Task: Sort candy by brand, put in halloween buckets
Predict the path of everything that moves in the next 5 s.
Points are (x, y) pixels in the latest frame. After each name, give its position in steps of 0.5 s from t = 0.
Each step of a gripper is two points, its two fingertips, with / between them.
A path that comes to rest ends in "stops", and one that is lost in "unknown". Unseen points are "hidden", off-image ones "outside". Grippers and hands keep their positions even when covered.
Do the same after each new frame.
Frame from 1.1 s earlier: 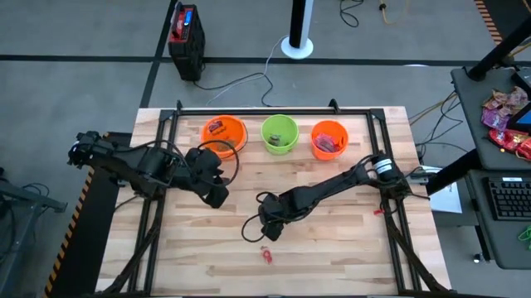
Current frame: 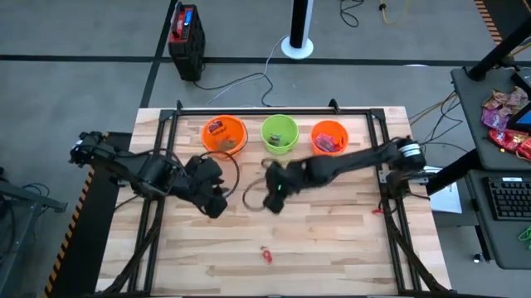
red wrapped candy: (266, 255) (266, 255) (266, 255) (266, 255) hidden hidden (241, 182) hidden hidden (224, 144) (224, 144)
robot's left gripper: (224, 183)/(228, 190) (238, 215)/(241, 222) (249, 224)/(249, 233) (263, 247)/(259, 254) (265, 252)/(263, 258) (261, 250)/(261, 250) (233, 150)/(233, 150) (212, 133)/(213, 133) (216, 128)/(219, 130) (222, 145)/(227, 152) (210, 148)/(213, 156)
robot's right gripper: (272, 193)/(274, 191) (280, 138)/(281, 136) (283, 129)/(289, 124) (289, 145)/(296, 138) (294, 150)/(301, 142) (299, 152)/(306, 144) (304, 152)/(309, 144) (304, 153)/(309, 143) (304, 156)/(309, 147) (301, 165)/(303, 155) (320, 175)/(318, 165)

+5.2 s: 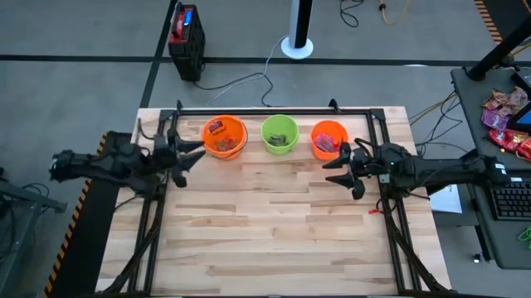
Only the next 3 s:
robot's left gripper: (206, 145)/(207, 152) (198, 150)/(199, 156) (209, 160)/(210, 167) stops
robot's right gripper: (324, 177)/(321, 167) (345, 176)/(341, 164) (339, 187)/(336, 176) stops

